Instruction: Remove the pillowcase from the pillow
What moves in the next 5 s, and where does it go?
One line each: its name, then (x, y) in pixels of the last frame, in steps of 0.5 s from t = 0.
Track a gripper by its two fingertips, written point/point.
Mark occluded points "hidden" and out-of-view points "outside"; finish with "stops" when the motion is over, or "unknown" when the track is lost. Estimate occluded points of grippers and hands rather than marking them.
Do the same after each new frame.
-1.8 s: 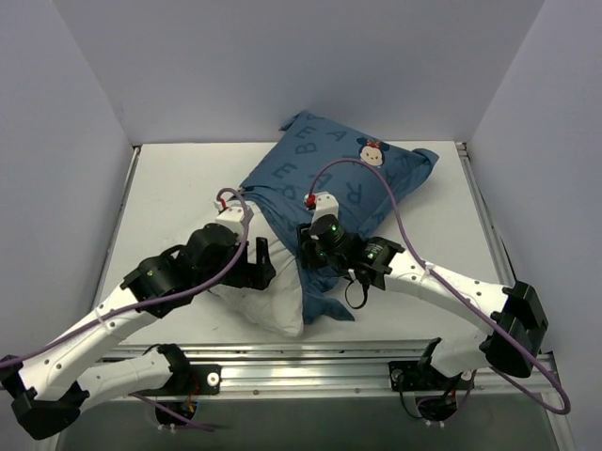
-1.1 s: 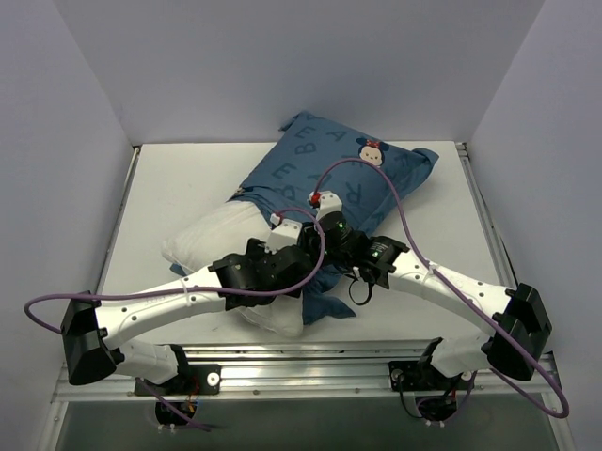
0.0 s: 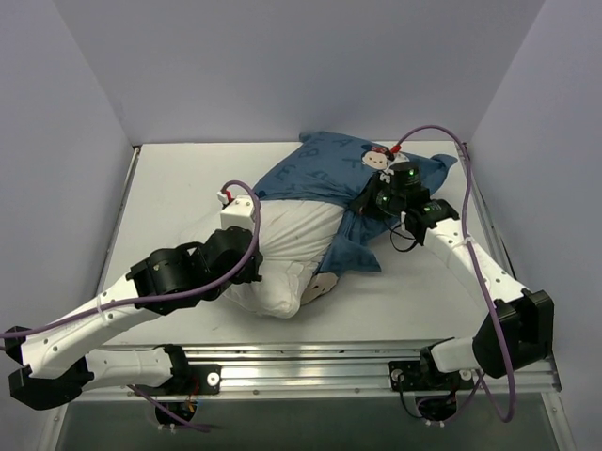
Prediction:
white pillow: (297, 224) (308, 216) (315, 209) (309, 214) (299, 224) (318, 249) (316, 252) (319, 252) (322, 252) (304, 265) (299, 263)
blue cartoon-print pillowcase: (348, 186) (358, 190) (369, 184) (360, 176) (350, 175) (356, 197) (357, 198) (364, 199) (377, 203) (396, 232) (387, 236)
robot's left gripper: (260, 257)/(260, 258) (290, 247)/(290, 247) (296, 237)/(296, 237) (264, 239)/(264, 239) (259, 267)/(259, 267) (265, 270)/(297, 278) (254, 261)/(287, 259) (271, 270)/(286, 266) (284, 251)/(284, 251) (251, 248)/(252, 248) (250, 240)/(251, 240)
robot's right gripper: (351, 205)/(351, 205) (352, 230)/(372, 233) (351, 259)/(362, 261) (375, 216)/(375, 216) (378, 217)/(378, 217) (381, 229)/(404, 233) (309, 212)/(335, 199) (297, 222)/(307, 214) (339, 193)/(339, 193) (386, 180)/(386, 180) (353, 191)/(353, 191)

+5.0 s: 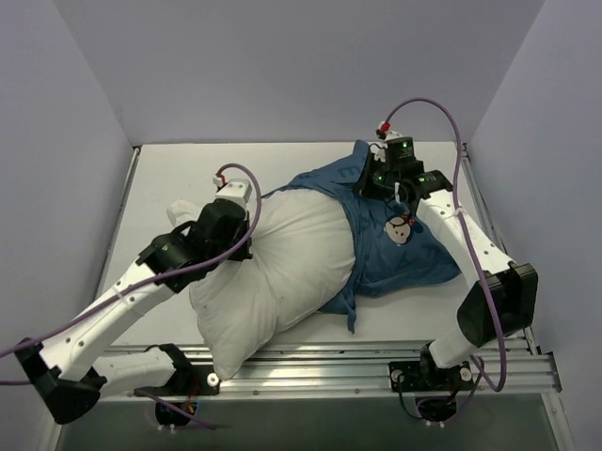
white pillow: (298, 263) (305, 264) (307, 264) (306, 270) (301, 288) (290, 278) (279, 267) (269, 252) (270, 249) (265, 240) (259, 235)
blue cartoon-print pillowcase: (387, 235) (394, 244) (396, 246) (399, 252) (402, 261) (391, 257) (381, 252) (366, 246) (363, 249) (358, 230) (349, 214)
robot's left gripper: (249, 240)/(250, 240) (241, 239)/(275, 242) (291, 201)/(319, 217) (314, 232)/(315, 232) (307, 244)/(308, 245) (300, 249)/(300, 249) (284, 236)/(284, 236) (260, 228)/(260, 228) (267, 210)/(268, 210) (250, 174)/(284, 185) (278, 247)/(300, 276)
robot's right gripper: (354, 189)/(354, 189) (371, 216)/(371, 216) (374, 216)/(374, 216) (373, 220)/(373, 220) (320, 185)/(347, 177) (316, 206)/(319, 205) (379, 173)/(379, 173) (400, 169)/(400, 169) (378, 169)/(394, 173) (372, 232)/(389, 237) (357, 222)/(374, 226)

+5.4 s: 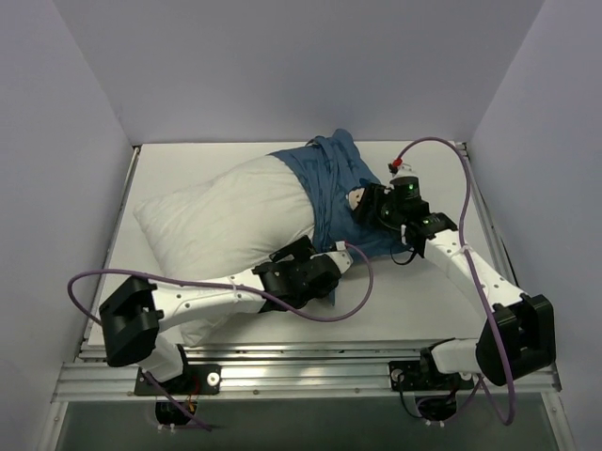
white pillow: (255, 232) (258, 233) (264, 235) (265, 236) (264, 237) (263, 235) (263, 230) (272, 225) stops
blue cartoon-print pillowcase: (343, 205) (348, 204) (354, 203) (355, 205) (351, 207) (347, 208) (348, 207) (371, 206) (361, 222) (369, 207) (370, 201)
robot's left gripper: (285, 251)/(302, 279) (290, 263)/(290, 263) (292, 248)/(292, 249) (289, 252)/(290, 252) (288, 254)/(288, 254) (276, 248)/(276, 248) (258, 256)/(258, 256) (255, 247)/(255, 247) (266, 259)/(266, 259) (285, 255)/(285, 255) (287, 255)/(287, 255)
robot's right gripper: (353, 214)/(371, 218) (363, 226)/(382, 228) (342, 245)/(364, 242) (341, 241)/(366, 245) (334, 236)/(356, 242) (350, 230)/(350, 230) (437, 184)/(437, 184) (451, 181)/(452, 182) (401, 233)/(421, 247) (376, 251)/(392, 267) (349, 245)/(352, 247)

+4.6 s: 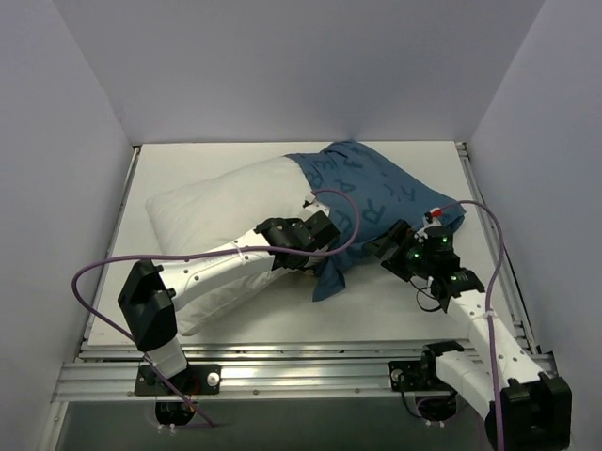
white pillow: (271, 226) (275, 225) (292, 213) (255, 195) (222, 199) (232, 225) (222, 252) stops
blue cartoon-print pillowcase: (372, 203) (373, 200) (401, 193) (446, 197) (481, 181) (411, 193) (413, 247) (443, 299) (431, 309) (436, 305) (436, 305)
robot's left gripper: (287, 255)/(287, 255) (288, 253)/(288, 253) (284, 223)/(284, 223) (184, 188)/(184, 188) (193, 145)/(194, 145) (160, 205)/(194, 202) (118, 239)/(160, 227) (110, 259)/(152, 245) (96, 266)/(138, 252) (67, 282)/(111, 266) (21, 297)/(66, 282)
robot's right gripper: (363, 247)/(379, 261) (356, 240)/(356, 240) (415, 205)/(415, 205) (492, 146)/(492, 146) (508, 65)/(508, 65) (427, 174)/(427, 174) (477, 218)/(477, 218) (470, 244)/(470, 244) (404, 257)/(409, 259) (412, 220)/(447, 223) (535, 239)/(584, 256)

